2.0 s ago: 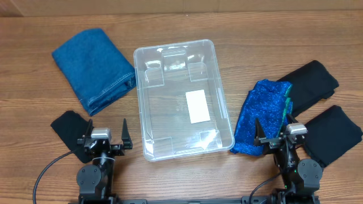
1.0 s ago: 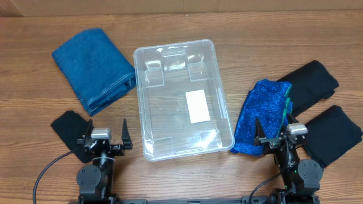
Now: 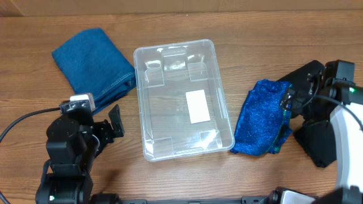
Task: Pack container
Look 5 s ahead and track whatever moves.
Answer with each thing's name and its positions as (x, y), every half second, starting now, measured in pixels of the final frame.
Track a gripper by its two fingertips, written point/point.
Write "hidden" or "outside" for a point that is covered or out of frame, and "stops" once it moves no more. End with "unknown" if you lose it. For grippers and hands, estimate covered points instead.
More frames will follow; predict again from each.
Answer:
blue sequined cloth: (263, 117) (262, 113) (261, 108) (244, 103) (206, 99) (167, 95) stops
robot's left gripper: (84, 111)/(117, 106) (83, 109)/(117, 105) (83, 109)/(117, 105) (83, 109)/(117, 105) (71, 132)/(103, 120) stops
robot's right gripper: (280, 103)/(307, 116) (264, 117)/(286, 129) (264, 122)/(270, 127) (273, 57)/(274, 57) (181, 90)/(183, 89) (169, 95)/(171, 95) (208, 60)/(230, 60) (236, 129)/(252, 134) (237, 111)/(254, 117) (316, 85)/(331, 108) (302, 89)/(314, 110)

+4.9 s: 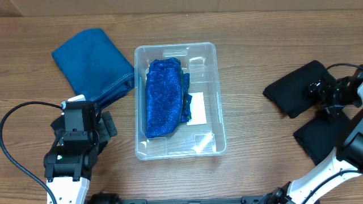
long folded black cloth: (302, 88) (290, 68) (279, 48) (191, 86) (196, 88) stops
robot's right gripper: (302, 91)/(315, 112) (299, 94)/(300, 98) (278, 57)/(281, 58) (196, 89)/(199, 88) (193, 89)/(212, 81) (196, 70)/(208, 64) (192, 94)/(195, 92) (307, 55)/(327, 71) (343, 136)/(344, 163) (328, 141)/(327, 168) (321, 136)/(319, 149)

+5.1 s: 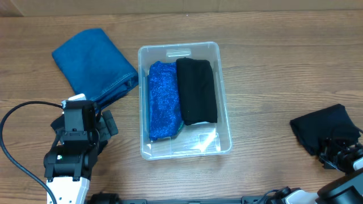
wide folded black cloth: (324, 129) (291, 90) (233, 48) (207, 73) (204, 109) (199, 120) (194, 124) (194, 127) stops
robot's left gripper: (74, 129)/(105, 118) (75, 129)/(106, 118) (75, 130)/(106, 118) (75, 130)/(106, 118) (75, 130)/(107, 118) (75, 130)/(107, 118) (75, 130)/(107, 118) (75, 130)/(107, 118) (75, 130)/(107, 118) (76, 131)/(107, 119) (48, 169)/(60, 138)
robot's right gripper: (318, 139)/(317, 147) (310, 80)/(309, 80) (228, 47)/(228, 47) (218, 72)/(219, 72) (203, 117)/(204, 116) (189, 134)/(189, 133) (203, 116)/(211, 106) (197, 101)/(215, 86) (199, 118)/(203, 114) (189, 110)/(202, 100) (237, 82)/(268, 77)

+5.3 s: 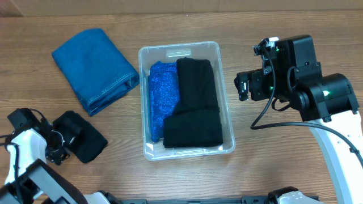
small folded black cloth: (79, 137) (83, 132) (117, 106) (167, 94) (188, 134) stops
robot's left gripper: (66, 153)/(80, 129) (80, 139)/(81, 137) (100, 111)/(100, 110) (183, 107)/(184, 108) (186, 133)/(186, 134) (177, 105)/(192, 124) (198, 122)/(198, 122) (186, 129)/(186, 129) (65, 85)/(96, 67) (60, 98)/(74, 81) (76, 86)/(83, 74)
robot's right gripper: (236, 82)/(268, 77) (236, 83)/(268, 77) (236, 83)/(268, 78) (295, 73)/(325, 89) (295, 72)/(324, 89) (294, 73)/(324, 90) (294, 73)/(324, 90) stops

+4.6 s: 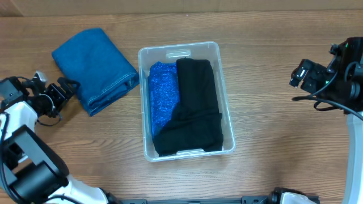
folded blue jeans: (95, 71) (95, 71) (108, 63) (103, 44) (181, 100) (189, 95) (195, 92) (192, 96) (190, 98) (187, 99) (186, 100)
robot's left gripper: (65, 99)/(78, 83) (81, 81)/(85, 68) (102, 65)/(102, 63) (97, 43)/(97, 42) (183, 97)/(186, 98) (188, 87)/(190, 87) (192, 89)/(194, 88) (174, 101)/(191, 91) (157, 80)/(180, 75) (184, 110)/(184, 110) (163, 95)/(168, 95)

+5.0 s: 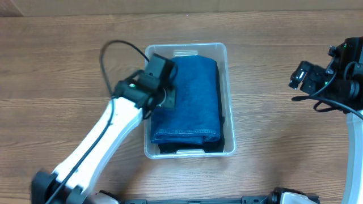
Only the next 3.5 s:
robot's left gripper: (163, 95)/(168, 95) (80, 90)/(109, 76) (78, 143)/(110, 133) (82, 156)/(114, 146) (82, 157)/(114, 146) (82, 157)/(114, 146) (89, 137)/(118, 130) (95, 119)/(126, 120)
robot's right gripper: (292, 77)/(322, 92) (256, 64)/(285, 66) (275, 121)/(310, 120) (271, 128)/(305, 127) (257, 118)/(286, 115) stops

